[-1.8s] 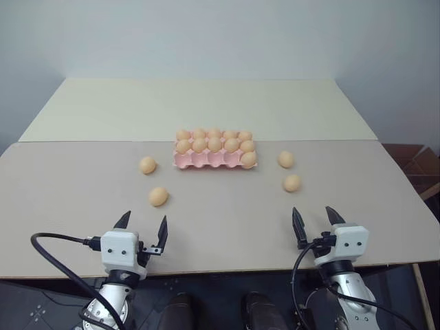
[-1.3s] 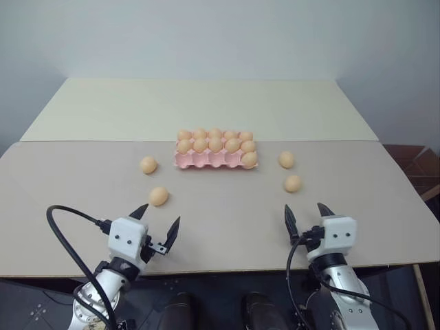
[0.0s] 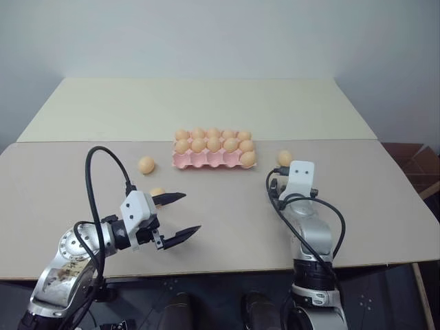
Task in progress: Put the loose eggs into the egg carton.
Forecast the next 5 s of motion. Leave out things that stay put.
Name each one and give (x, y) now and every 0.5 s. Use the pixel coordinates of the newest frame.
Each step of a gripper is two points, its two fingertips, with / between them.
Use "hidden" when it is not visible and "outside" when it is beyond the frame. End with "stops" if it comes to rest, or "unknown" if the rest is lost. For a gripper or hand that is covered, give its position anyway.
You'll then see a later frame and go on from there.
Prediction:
brown egg: (291, 183) (288, 181) (265, 172) (237, 160) (227, 157) stops
left gripper: (186, 195)/(201, 225) (174, 197)/(190, 226) (168, 192)/(186, 219) (165, 184)/(185, 210) (164, 180)/(186, 205) (168, 182)/(190, 206) (178, 187)/(198, 214) (182, 181)/(201, 209) (212, 171)/(224, 201) (215, 174)/(227, 204) (219, 176)/(230, 207)
right gripper: (275, 179)/(307, 179) (278, 178)/(299, 178) (256, 170)/(275, 169) (229, 159)/(247, 157) (216, 152)/(239, 148) (218, 150)/(251, 144) (246, 185)/(274, 176) (264, 197)/(293, 192) (267, 163)/(297, 162) (270, 161)/(295, 159) (274, 159)/(293, 156)

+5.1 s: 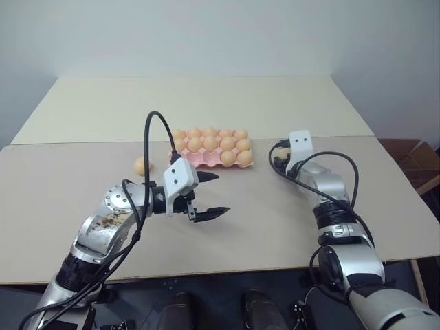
brown egg: (283, 156) (254, 152) (218, 148) (210, 151) (211, 154) (213, 155) (214, 155) stops
left gripper: (219, 177)/(231, 208) (195, 176)/(211, 204) (164, 175)/(185, 199) (161, 172)/(182, 194) (162, 174)/(184, 195) (156, 183)/(181, 200) (146, 195)/(175, 206) (137, 202)/(169, 209) (137, 196)/(168, 200) (142, 191)/(168, 200) (145, 190)/(158, 197)
right gripper: (275, 158)/(292, 155) (248, 156)/(264, 151) (213, 154)/(228, 147) (203, 155)/(219, 149) (196, 149)/(222, 144) (207, 171)/(233, 158) (232, 216)/(247, 189) (246, 246)/(255, 210) (241, 243)/(251, 206) (233, 238)/(243, 199) (232, 234)/(243, 195)

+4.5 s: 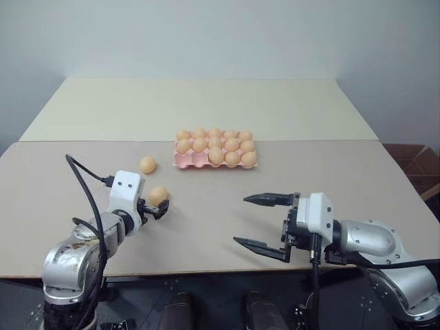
brown egg: (158, 196) (155, 192) (175, 169) (190, 156) (196, 152) (201, 149) (201, 155) stops
left gripper: (142, 191)/(168, 200) (145, 190)/(158, 197) (164, 169)/(177, 174) (179, 158)/(192, 161) (185, 154)/(198, 158) (190, 152)/(203, 155) (177, 153)/(201, 155) (147, 169)/(177, 171) (122, 171)/(152, 174) (124, 155)/(151, 163) (137, 155)/(160, 166)
right gripper: (233, 238)/(243, 199) (232, 234)/(243, 195) (234, 230)/(245, 192) (234, 222)/(248, 186) (234, 207)/(252, 175) (233, 195)/(254, 166) (234, 200)/(253, 171) (234, 210)/(253, 178) (228, 212)/(247, 179) (213, 202)/(232, 170) (210, 201)/(229, 168)

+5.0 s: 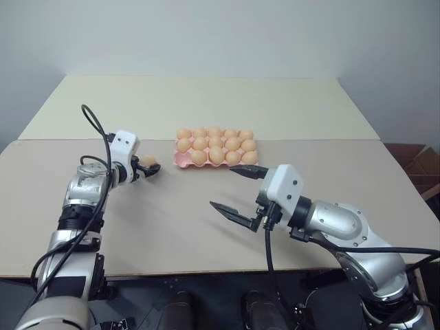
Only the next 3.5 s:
brown egg: (147, 164) (150, 156) (169, 151) (181, 151) (182, 153) (182, 155) (184, 158) (185, 158)
left gripper: (137, 155)/(160, 166) (140, 150)/(161, 157) (160, 146)/(178, 150) (172, 147)/(190, 149) (172, 150)/(190, 152) (173, 153)/(190, 155) (143, 161)/(171, 161) (115, 181)/(148, 180)
right gripper: (210, 201)/(229, 168) (221, 202)/(240, 170) (225, 202)/(243, 169) (224, 200)/(243, 168) (225, 197)/(245, 168) (225, 194)/(247, 167) (229, 192)/(252, 167) (237, 188)/(263, 167)

